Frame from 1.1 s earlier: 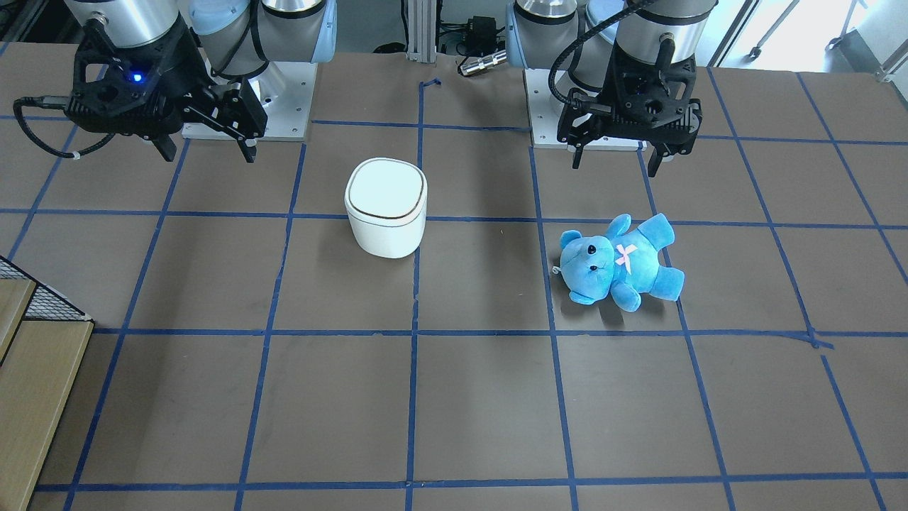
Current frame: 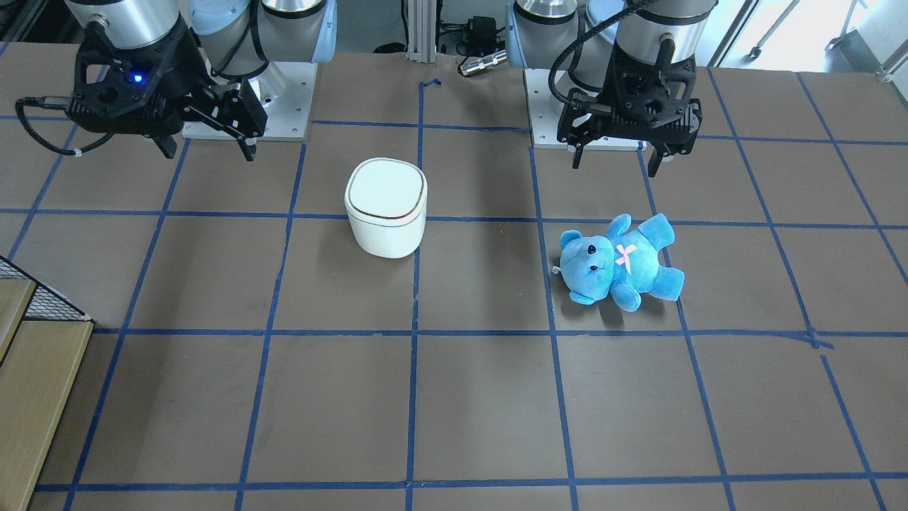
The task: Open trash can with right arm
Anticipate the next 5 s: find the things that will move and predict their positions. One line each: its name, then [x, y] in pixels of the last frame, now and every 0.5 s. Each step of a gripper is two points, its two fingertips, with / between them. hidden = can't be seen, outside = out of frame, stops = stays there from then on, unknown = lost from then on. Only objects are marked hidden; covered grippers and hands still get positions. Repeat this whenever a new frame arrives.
robot's right gripper: [249, 156]/[176, 152] [249, 155]/[176, 151] [250, 155]/[177, 151] [251, 155]/[179, 150] [254, 155]/[183, 150] [256, 156]/[191, 151] [248, 157]/[223, 154] [277, 149]/[276, 149] [319, 161]/[318, 161] [345, 174]/[345, 174] [352, 176]/[352, 176]

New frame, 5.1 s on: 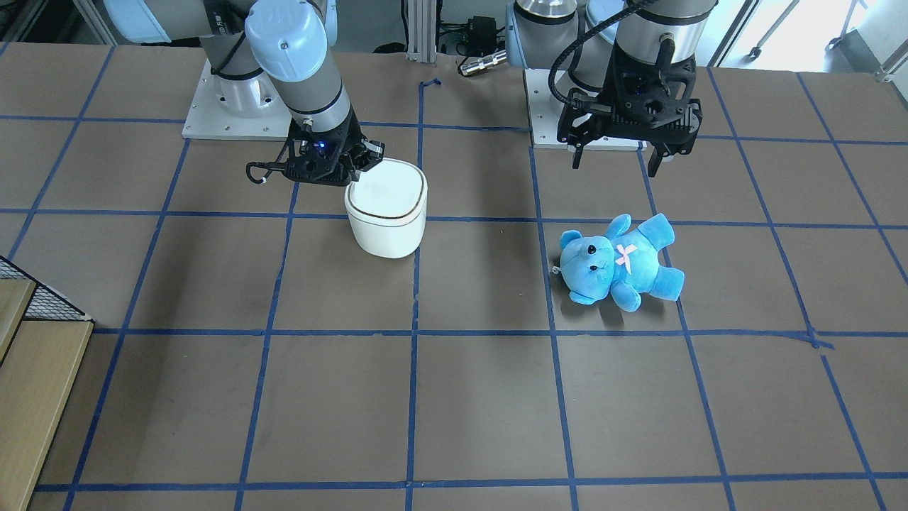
white trash can lid: [386, 187] [386, 187] [386, 187] [386, 187] [391, 183] [396, 178] [401, 173] stops
robot's right gripper: [353, 176]/[353, 176] [357, 174]/[357, 174] [358, 174]/[357, 174] [358, 176]/[358, 176] [362, 182]/[349, 180] [339, 180]/[280, 172] [291, 176]/[224, 168] [214, 159]/[142, 152] [202, 154]/[129, 144] [213, 154]/[141, 144] [216, 155]/[144, 145]

